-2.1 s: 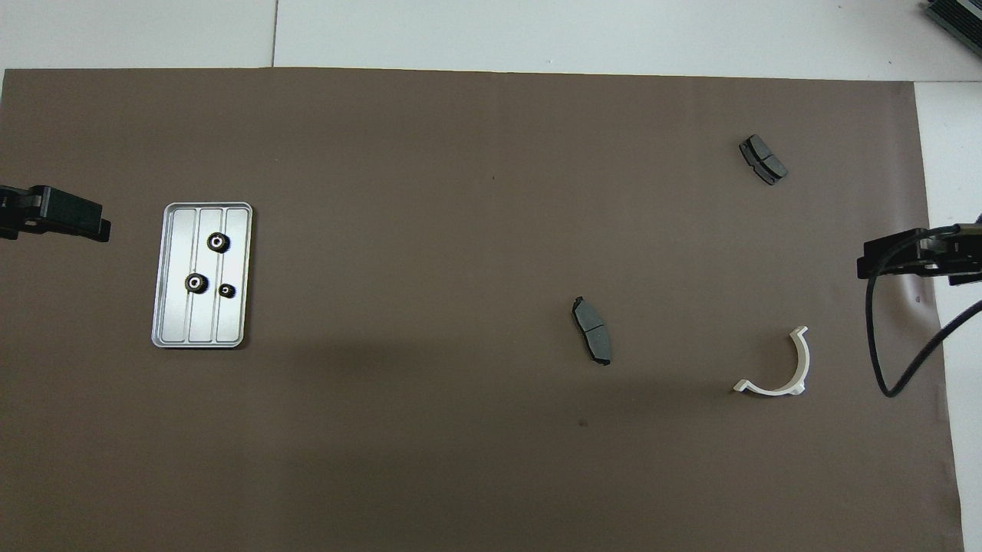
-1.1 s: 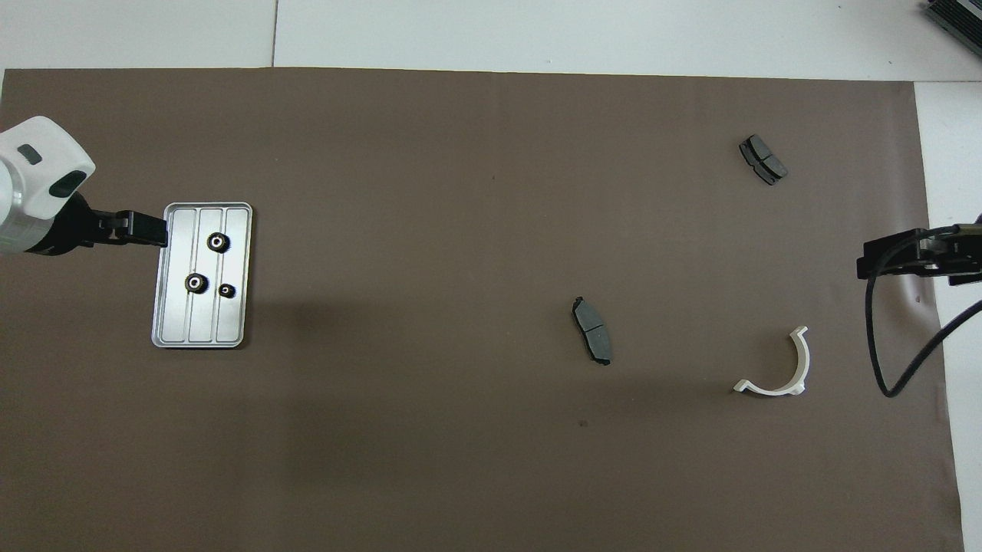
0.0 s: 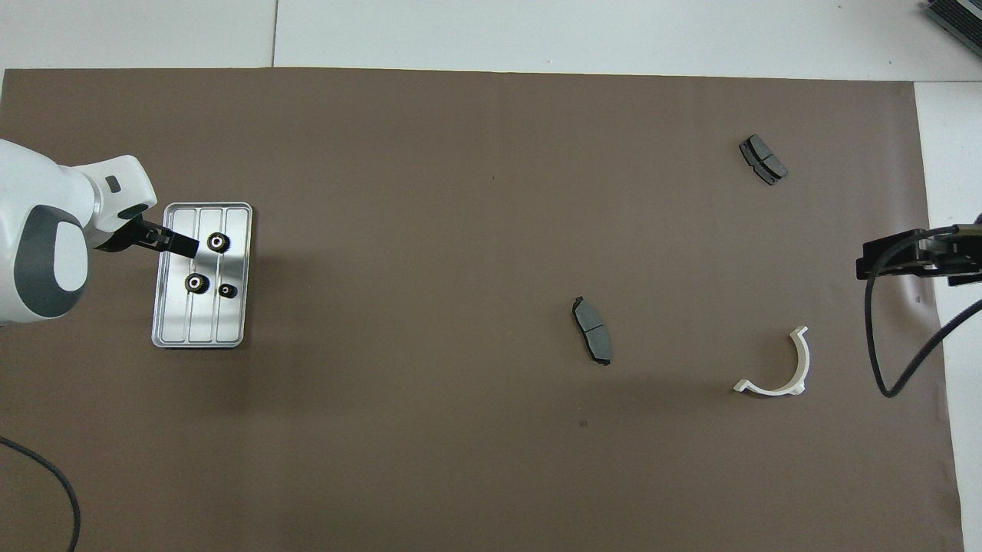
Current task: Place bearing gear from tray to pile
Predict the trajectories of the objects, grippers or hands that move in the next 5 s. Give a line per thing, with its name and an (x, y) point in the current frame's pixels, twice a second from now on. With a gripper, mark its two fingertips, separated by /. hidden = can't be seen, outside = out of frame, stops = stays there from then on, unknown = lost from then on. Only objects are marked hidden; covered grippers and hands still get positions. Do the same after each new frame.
black bearing gear: (196, 284) (196, 284) (196, 284) (196, 284) (196, 284) (196, 284) (196, 284) (223, 274) (290, 261) (357, 266) hidden
robot's left gripper: (190, 246)/(136, 231) (204, 262)/(156, 241) (204, 274)/(165, 253) (204, 284)/(172, 265) (207, 293)/(177, 275) (203, 292)/(184, 280) (200, 290)/(184, 281) (211, 269)/(195, 261) (317, 264)/(298, 261) (403, 273)/(382, 276) (450, 282)/(430, 287)
robot's right gripper: (955, 273)/(867, 267) (954, 274)/(866, 268) (954, 274)/(866, 269) (953, 275)/(866, 269) (953, 275)/(866, 270) (953, 276)/(866, 270) (953, 276)/(866, 270) (953, 276)/(866, 270) (954, 270)/(867, 264) (925, 252)/(844, 247) (872, 230)/(799, 228)

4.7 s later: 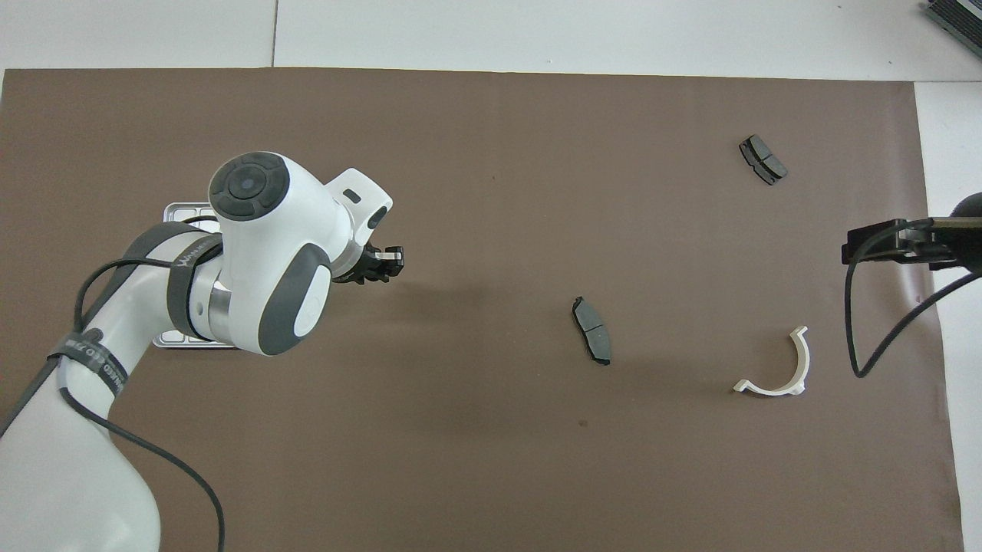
black bearing gear: (387, 268) hidden hidden (463, 287) (463, 287) (463, 287) hidden hidden hidden hidden hidden
robot's left gripper: (432, 279)/(412, 284) (466, 285)/(447, 290) (484, 279)/(451, 288) (458, 250)/(414, 261) (343, 217)/(299, 221) (257, 217)/(214, 216) (236, 225)/(196, 227) (229, 223)/(191, 225) (226, 219)/(191, 222) (229, 223)/(198, 226) (228, 225)/(202, 227)
robot's right gripper: (901, 240)/(824, 237) (840, 228)/(771, 228) (764, 227)/(701, 229) (721, 238)/(658, 239) (628, 251)/(568, 254) (536, 273)/(479, 276) (496, 276)/(443, 283) (489, 282)/(442, 289) (479, 283)/(454, 287) (477, 285)/(457, 287) (535, 246)/(513, 246)

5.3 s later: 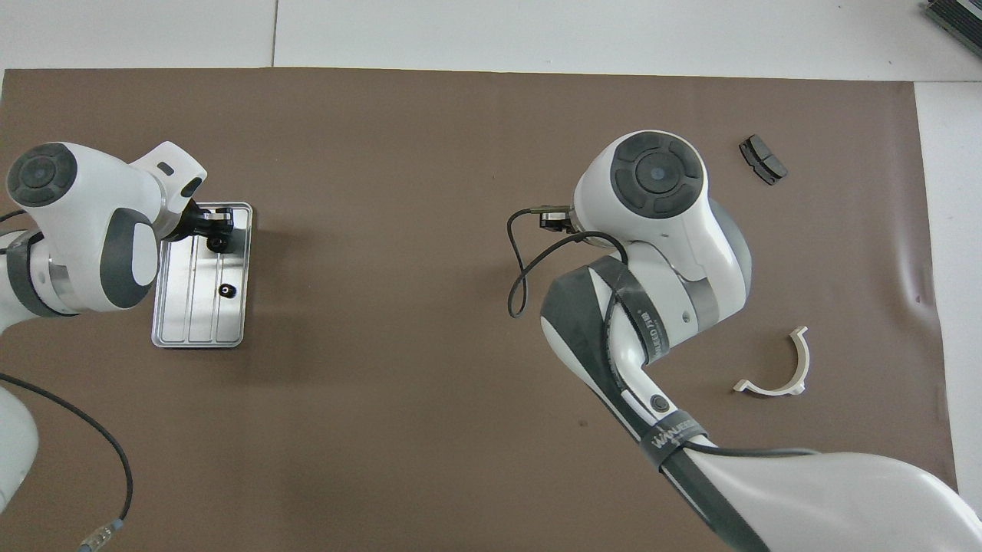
black bearing gear: (218, 242) (217, 240) (276, 239) (359, 255) hidden hidden (427, 279) (427, 279) (427, 279) (427, 279) hidden
robot's left gripper: (225, 226)/(207, 228) (222, 220)/(209, 222) (294, 221)/(281, 223) (401, 249)/(387, 254) (456, 272)/(436, 281) (423, 246)/(399, 257) (304, 220)/(278, 227) (238, 240)/(208, 241) (209, 265)/(179, 263) (219, 271)/(188, 271) (245, 276)/(216, 281)
robot's right gripper: (600, 224)/(577, 224) (703, 216)/(681, 217) (761, 233)/(741, 235) (757, 240)/(735, 242) (775, 237)/(722, 241) (777, 224)/(722, 228) (720, 216)/(662, 218) (619, 240)/(559, 242) (529, 260)/(470, 261) (472, 276)/(418, 280) (463, 268)/(409, 274)

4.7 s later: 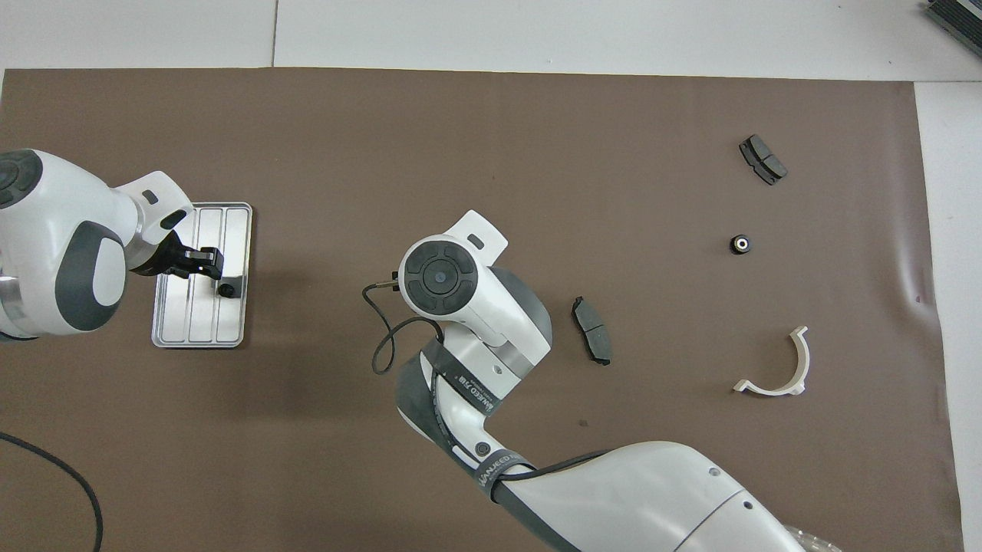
small black bearing gear: (227, 290) (227, 290) (227, 290) (227, 290) (227, 290) (227, 290) (230, 285) (257, 256) (312, 263) hidden hidden
robot's left gripper: (232, 272)/(202, 275) (241, 280)/(213, 284) (236, 284)/(210, 289) (236, 284)/(212, 289) (234, 285)/(215, 289) (232, 285)/(218, 288) (228, 274)/(214, 277) (267, 251)/(253, 255) (373, 267)/(359, 272) (452, 259)/(438, 264) (460, 256)/(446, 261)
robot's right gripper: (463, 273)/(409, 278) (464, 267)/(411, 274) (452, 270)/(419, 275) (443, 269)/(422, 273) (441, 269)/(422, 271) (452, 243)/(432, 244) (557, 193)/(535, 191) (659, 176)/(636, 174) (716, 204)/(696, 205) (717, 256)/(697, 257) (727, 274)/(684, 275)

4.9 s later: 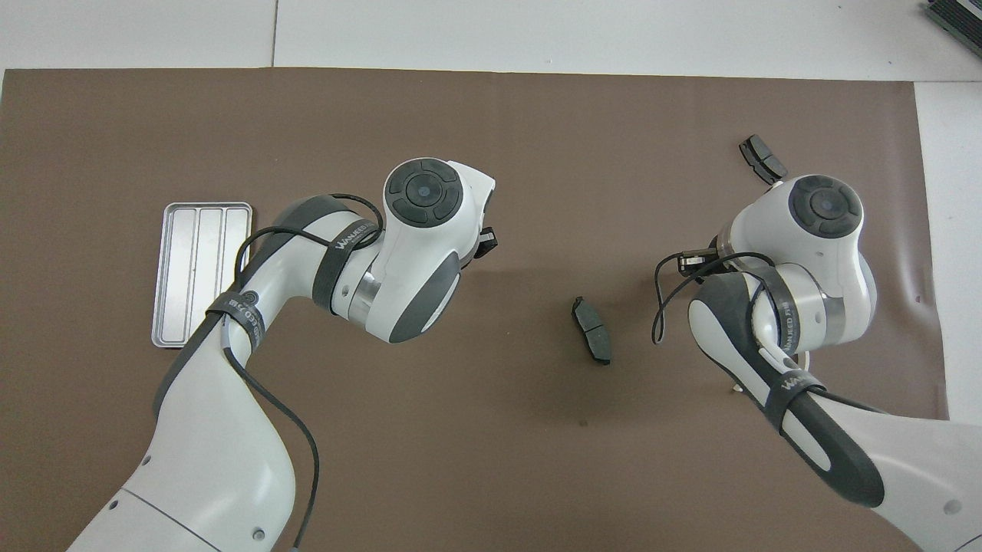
robot's left gripper: (460, 256)/(447, 262) (462, 267)/(449, 272) (463, 274)/(450, 279) (474, 271)/(442, 283) (439, 221)/(392, 241) (273, 194)/(220, 201) (188, 198)/(132, 198) (152, 202)/(83, 200) (124, 208)/(43, 202) (166, 220)/(89, 211) (154, 228)/(78, 222)
robot's right gripper: (724, 274)/(686, 275) (742, 256)/(686, 257) (750, 225)/(690, 226) (718, 213)/(656, 212) (688, 219)/(627, 219) (582, 228)/(522, 225) (497, 268)/(441, 265) (484, 268)/(431, 267) (480, 276)/(441, 276) (483, 280)/(445, 280) (482, 287)/(445, 287)

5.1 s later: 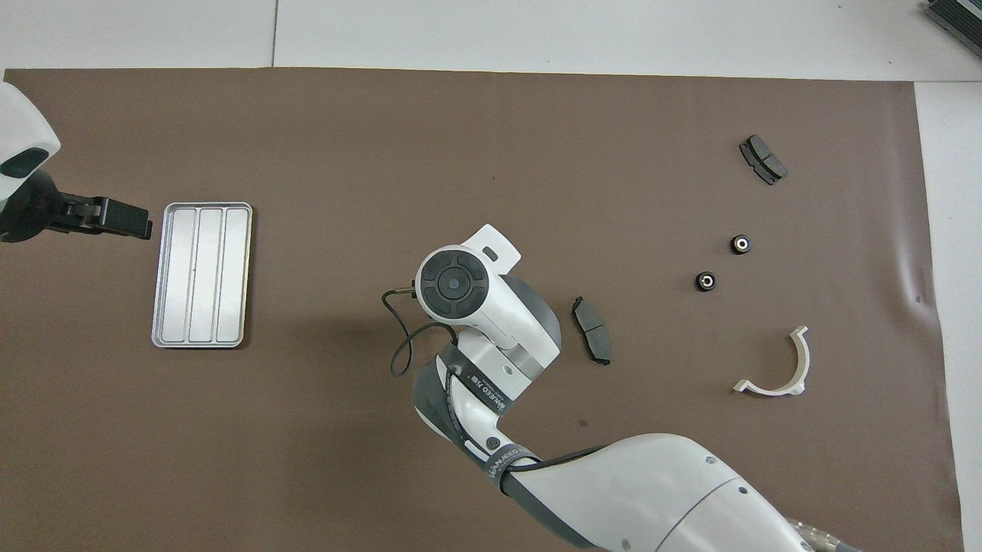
robot's left gripper: (145, 228)/(69, 222) (120, 228)/(43, 225) (117, 228)/(39, 225) (122, 227)/(45, 223) (112, 215)/(28, 209) (113, 203)/(26, 205) (109, 205)/(23, 209) (117, 216)/(32, 220) stops
robot's right gripper: (481, 287)/(446, 287) (477, 287)/(447, 288) (470, 285)/(442, 286) (469, 285)/(445, 286) (462, 285)/(451, 285) (474, 268)/(463, 268) (576, 213)/(564, 212) (679, 204)/(667, 203) (710, 214)/(699, 213) (711, 221)/(689, 220) (756, 198)/(698, 196)

